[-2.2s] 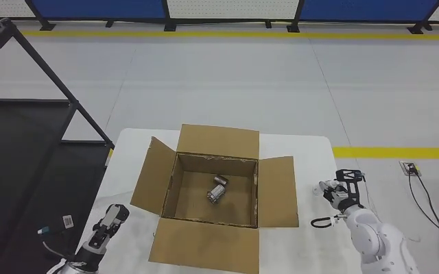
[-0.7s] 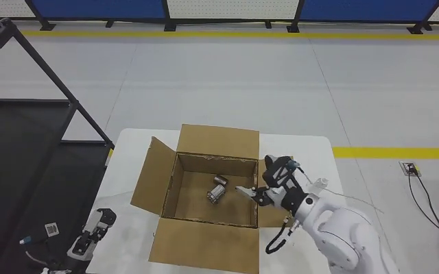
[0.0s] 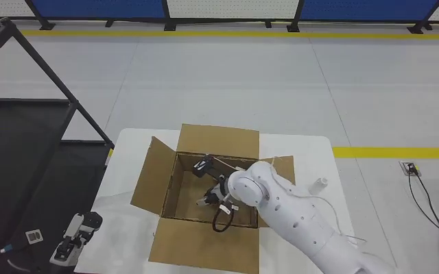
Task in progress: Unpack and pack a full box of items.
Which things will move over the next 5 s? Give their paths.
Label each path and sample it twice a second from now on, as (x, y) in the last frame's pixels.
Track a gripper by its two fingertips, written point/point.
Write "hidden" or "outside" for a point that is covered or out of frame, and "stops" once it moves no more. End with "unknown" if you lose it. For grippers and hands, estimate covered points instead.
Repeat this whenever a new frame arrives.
silver flanged metal part: (216, 193) (216, 193) (214, 192) (211, 190) (208, 183) (236, 188) (284, 204) (319, 214) (306, 205) (302, 206) (302, 205)
robot's left gripper: (94, 215)/(77, 217) (92, 215)/(75, 217) (92, 214)/(75, 216) (94, 213)/(77, 215) (98, 211)/(83, 212) (112, 206)/(100, 207) (125, 202)/(117, 204) (124, 203)/(117, 204) (117, 207)/(108, 207) stops
robot's right gripper: (197, 206)/(223, 180) (203, 204)/(231, 182) (206, 204)/(229, 187) (210, 198)/(223, 189) (199, 194)/(211, 183) (248, 181)/(267, 172) (323, 217)/(344, 218) (311, 218)/(328, 218) (298, 209)/(313, 209) (290, 212)/(318, 211) (291, 213)/(323, 212)

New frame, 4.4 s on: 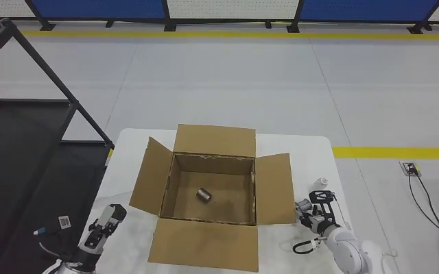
dark metal cylinder: (204, 195) (204, 195) (204, 195) (204, 195) (204, 195) hidden hidden hidden (195, 180) (206, 181) (233, 183)
robot's left gripper: (118, 207)/(110, 207) (117, 207)/(108, 208) (117, 208)/(108, 209) (110, 208)/(96, 210) (87, 212)/(64, 214) (81, 217)/(56, 219) (79, 217)/(54, 219) (80, 216)/(55, 218) (93, 210)/(72, 210) (107, 205)/(91, 205) (106, 206)/(90, 206)
robot's right gripper: (291, 212)/(316, 210) (290, 213)/(322, 212) (305, 203)/(343, 200) (259, 204)/(302, 175) (197, 200)/(224, 167) (184, 212)/(206, 180) (192, 208)/(210, 184) (199, 194)/(204, 188) (190, 178)/(195, 173) (212, 191)/(218, 184) (219, 192)/(226, 185)

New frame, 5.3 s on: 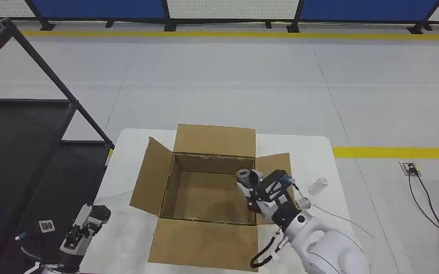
open cardboard box: (211, 192) (211, 192) (211, 192) (211, 192) (211, 192) (211, 192) (211, 192) (211, 192) (211, 192) (208, 192) (199, 192)
dark metal cylinder: (245, 177) (272, 192) (299, 206) (320, 218) (318, 218) (317, 218) hidden hidden hidden hidden hidden
robot's left gripper: (103, 208)/(86, 207) (118, 206)/(104, 205) (113, 210)/(99, 209) (111, 210)/(97, 210) (109, 210)/(95, 209) (108, 209)/(92, 209) (108, 208)/(92, 208) (105, 208)/(88, 208) (106, 208)/(91, 207) (100, 209)/(82, 209) (96, 210)/(77, 210)
robot's right gripper: (238, 182)/(246, 175) (331, 217)/(339, 217) (320, 219)/(326, 220) (317, 217)/(325, 217) (312, 217)/(328, 218) (315, 213)/(332, 214) (296, 210)/(309, 207) (279, 209)/(288, 205) (269, 201)/(275, 199) (254, 197)/(259, 195) (248, 194)/(254, 191)

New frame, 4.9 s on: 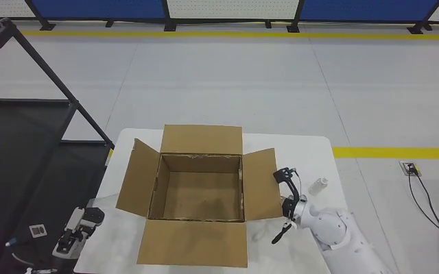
silver flanged metal part: hidden hidden (297, 202) (297, 202) (297, 202) (297, 202) (297, 202) (299, 207) (302, 212) (301, 210) (298, 204)
dark metal cylinder: hidden hidden (299, 215) (299, 215) (299, 215) (300, 214) (310, 209) (318, 201) (319, 200) (317, 193) (273, 172)
robot's left gripper: (96, 210)/(78, 210) (103, 209)/(86, 209) (108, 208)/(93, 208) (107, 211)/(91, 211) (108, 210)/(93, 210) (105, 211)/(89, 211) (105, 211)/(89, 211) (104, 210)/(87, 210) (98, 210)/(80, 209) (105, 207)/(88, 207) (85, 212)/(63, 213)
robot's right gripper: (247, 195)/(252, 193) (275, 203)/(295, 193) (296, 217)/(318, 204) (281, 223)/(316, 212) (284, 221)/(321, 217) (292, 218)/(309, 217) (303, 213)/(312, 213) (317, 202)/(328, 201) (315, 205)/(325, 204) (317, 196)/(327, 196) (259, 173)/(270, 168)

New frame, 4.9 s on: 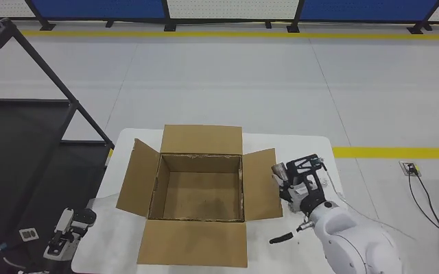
dark metal cylinder: (280, 171) (244, 173) (207, 175) hidden hidden hidden hidden hidden hidden (202, 201) (202, 201)
robot's left gripper: (88, 211)/(67, 211) (85, 216)/(61, 217) (85, 216)/(61, 217) (87, 214)/(65, 214) (85, 215)/(64, 214) (85, 213)/(64, 212) (87, 212)/(68, 212) (98, 210)/(82, 210) (101, 210)/(87, 209) (116, 209)/(105, 208) (125, 208)/(118, 207)
robot's right gripper: (274, 175)/(285, 172) (208, 173)/(218, 166) (192, 181)/(201, 174) (193, 188)/(201, 181) (196, 193)/(203, 186) (194, 202)/(206, 190) (188, 194)/(201, 181) (173, 178)/(189, 165) (185, 190)/(222, 163) (264, 205)/(316, 196) (294, 225)/(335, 217)

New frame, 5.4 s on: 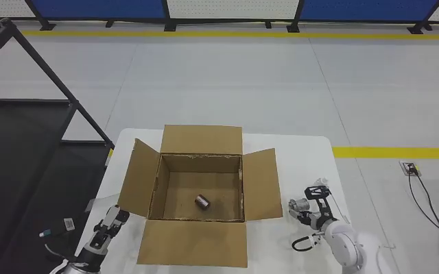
silver flanged metal part: (299, 206) (304, 203) (303, 197) (293, 183) (275, 172) hidden hidden hidden hidden hidden hidden
robot's left gripper: (121, 209)/(115, 208) (126, 208)/(121, 205) (128, 205)/(124, 201) (124, 203)/(118, 201) (98, 208)/(83, 206) (83, 215)/(61, 215) (81, 215)/(58, 215) (79, 215)/(56, 215) (81, 214)/(59, 214) (86, 212)/(66, 211) (95, 209)/(78, 209)
robot's right gripper: (289, 213)/(323, 209) (292, 208)/(315, 206) (293, 202)/(309, 199) (296, 187)/(316, 182) (223, 180)/(243, 167) (180, 187)/(194, 172) (183, 197)/(197, 183) (184, 199)/(198, 187) (179, 203)/(203, 181) (168, 195)/(196, 170) (160, 180)/(191, 155)

